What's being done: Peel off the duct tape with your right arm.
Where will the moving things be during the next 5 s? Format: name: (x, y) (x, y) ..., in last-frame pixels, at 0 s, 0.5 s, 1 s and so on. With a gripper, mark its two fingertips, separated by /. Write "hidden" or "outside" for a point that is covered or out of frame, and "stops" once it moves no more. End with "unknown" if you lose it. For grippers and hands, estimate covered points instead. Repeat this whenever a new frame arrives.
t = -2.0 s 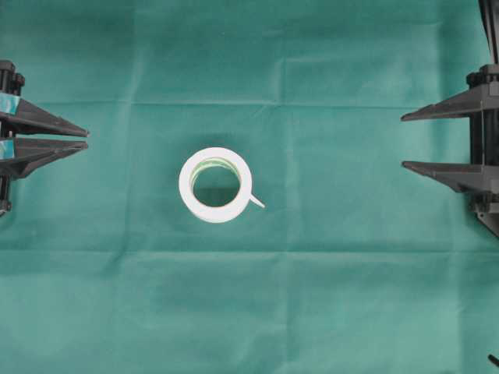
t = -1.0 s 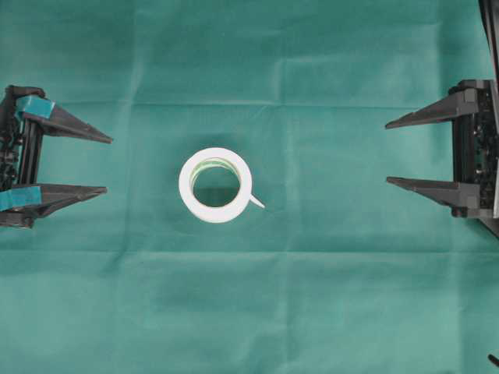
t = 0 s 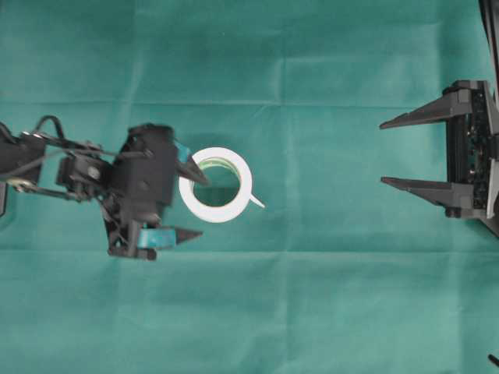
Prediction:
white duct tape roll: (216, 185) (216, 185) (216, 185) (216, 185) (214, 183) (209, 177) (218, 174) (234, 161) (233, 161) (232, 172) (229, 180)
robot's left gripper: (212, 180)/(203, 237) (215, 187)/(206, 241) (216, 194)/(209, 244) (222, 194)/(216, 242) (215, 193)/(211, 232) (216, 208)/(214, 219) (229, 205)/(228, 217) (246, 190)/(245, 202) (245, 191)/(244, 203) (244, 203)/(242, 215) (242, 212)/(240, 225)
robot's right gripper: (386, 187)/(381, 129) (379, 189)/(374, 133) (372, 191)/(368, 135) (368, 191)/(364, 136) (365, 193)/(360, 138) (364, 193)/(359, 138) (351, 197)/(346, 146) (312, 205)/(307, 154) (294, 206)/(290, 156) (280, 193)/(279, 144) (279, 187)/(279, 138)

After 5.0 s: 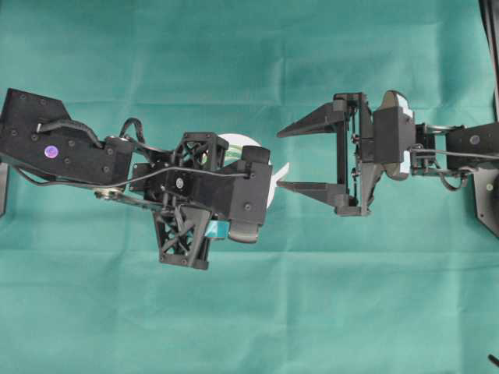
white duct tape roll: (229, 181) (229, 181) (229, 181) (227, 182) (226, 181) (224, 181) (222, 181) (222, 183) (221, 188) (225, 212) (229, 236)
robot's left gripper: (242, 212)/(240, 225) (242, 213)/(240, 225) (242, 213)/(240, 226) (239, 213)/(236, 226) (239, 213)/(236, 225) (236, 209)/(234, 222) (235, 210)/(233, 222) (235, 211)/(233, 223) (236, 221)/(234, 234) (234, 233)/(230, 245) (233, 266)/(228, 278)
robot's right gripper: (279, 187)/(279, 138) (280, 195)/(279, 161) (278, 185)/(278, 174) (278, 188)/(278, 177) (278, 184)/(278, 182) (278, 188)/(278, 187) (273, 189)/(273, 189) (272, 185)/(272, 185) (272, 182)/(272, 181) (270, 181)/(270, 181) (267, 155)/(267, 155)

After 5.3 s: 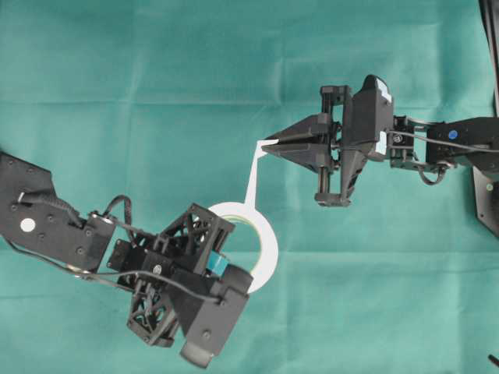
white duct tape roll: (232, 249) (242, 270) (252, 291) (258, 298) (262, 304) (260, 291) (257, 278) (254, 271) (248, 251) (229, 187) (181, 137)
robot's left gripper: (232, 293)/(225, 305) (229, 329)/(220, 339) (232, 332)/(222, 341) (236, 337)/(226, 346) (237, 343)/(227, 351) (234, 340)/(224, 348) (238, 312)/(229, 321) (236, 300)/(227, 309) (232, 289)/(224, 298) (223, 233)/(216, 245) (166, 156)/(163, 170)
robot's right gripper: (266, 144)/(266, 144) (263, 127)/(263, 127) (262, 127)/(262, 127) (262, 127)/(262, 127) (264, 123)/(264, 123) (266, 123)/(266, 123) (268, 112)/(268, 112) (268, 108)/(268, 108) (263, 122)/(272, 91) (273, 121)/(282, 87) (277, 122)/(286, 87)

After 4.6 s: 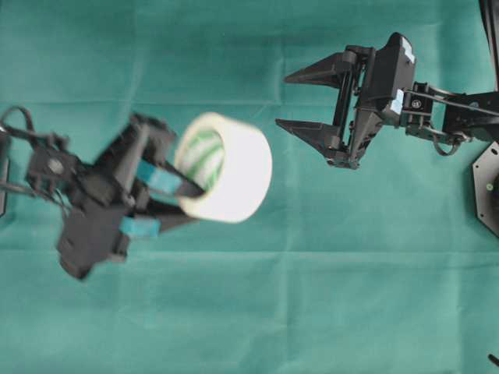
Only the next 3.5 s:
white duct tape roll: (223, 168) (166, 127) (148, 109) (184, 124) (221, 139) (243, 178) (249, 186) (248, 191)
robot's left gripper: (215, 211)/(209, 224) (147, 152)/(145, 167) (142, 144)/(140, 159) (184, 154)/(182, 167) (218, 173)/(215, 185) (238, 209)/(233, 220) (246, 215)/(241, 225) (247, 219)/(242, 228)
robot's right gripper: (276, 121)/(285, 87) (277, 121)/(285, 87) (275, 119)/(283, 84) (287, 114)/(295, 78) (309, 114)/(317, 76) (316, 118)/(323, 81) (318, 120)/(324, 83) (319, 121)/(326, 84)

